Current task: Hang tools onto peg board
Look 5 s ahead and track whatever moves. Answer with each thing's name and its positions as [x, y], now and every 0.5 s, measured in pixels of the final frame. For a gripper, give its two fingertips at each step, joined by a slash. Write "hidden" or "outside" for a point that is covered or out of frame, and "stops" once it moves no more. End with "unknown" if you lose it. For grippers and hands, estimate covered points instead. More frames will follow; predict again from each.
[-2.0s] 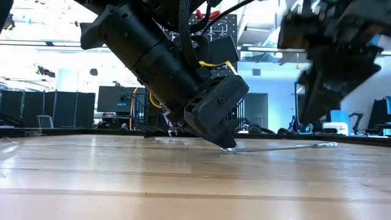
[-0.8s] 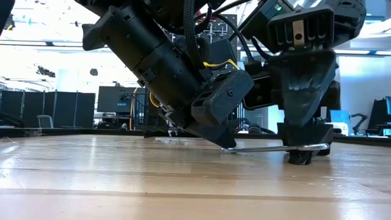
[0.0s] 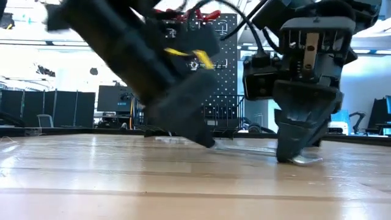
silver combination wrench: [266, 153] [233, 90] [202, 57] [204, 61] [208, 71] [212, 75] [205, 81] stops
robot's left gripper: [210, 145]/[210, 145] [150, 66]/[150, 66] [145, 85]/[145, 85] [147, 90]/[147, 90] [147, 91]/[147, 91] [148, 91]/[148, 91] [149, 91]/[149, 91] [147, 95]/[147, 95] [123, 78]/[123, 78] [135, 69]/[138, 69] [151, 91]/[159, 90]
robot's right gripper: [289, 184]/[289, 186] [243, 104]/[243, 105] [201, 63]/[202, 64] [204, 69]/[204, 69] [208, 77]/[208, 77] [212, 81]/[213, 83] [212, 81]/[216, 86] [217, 67]/[222, 74] [261, 46]/[261, 51] [256, 56]/[256, 61] [238, 76]/[240, 77]

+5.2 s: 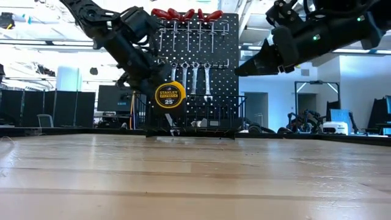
robot's left gripper: [156, 98]/[164, 98] [162, 85]/[171, 84] [141, 77]/[149, 76] [119, 44]/[121, 39] [92, 26]/[92, 26] [97, 25]/[97, 25] [104, 48]/[104, 48] [105, 64]/[105, 64] [105, 63]/[105, 63] [104, 56]/[104, 56] [104, 56]/[104, 56]
robot's right gripper: [235, 72]/[238, 73] [237, 68]/[239, 70] [239, 67]/[241, 69] [288, 27]/[286, 30] [304, 30]/[303, 31] [329, 12]/[328, 13] [330, 20]/[329, 21] [308, 46]/[306, 48] [324, 66]/[321, 68] [365, 7]/[359, 11] [361, 13]/[356, 15]

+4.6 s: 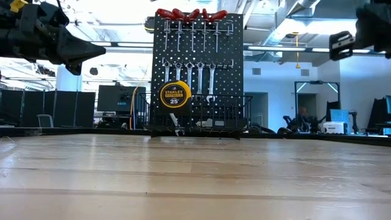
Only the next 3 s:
robot's left gripper: [104, 56]/[104, 56] [104, 56]/[104, 56] [93, 37]/[93, 37] [102, 56]/[102, 56] stops
robot's right gripper: [365, 8]/[359, 11] [344, 8]/[339, 11] [321, 40]/[318, 42] [329, 41]/[325, 42] stops

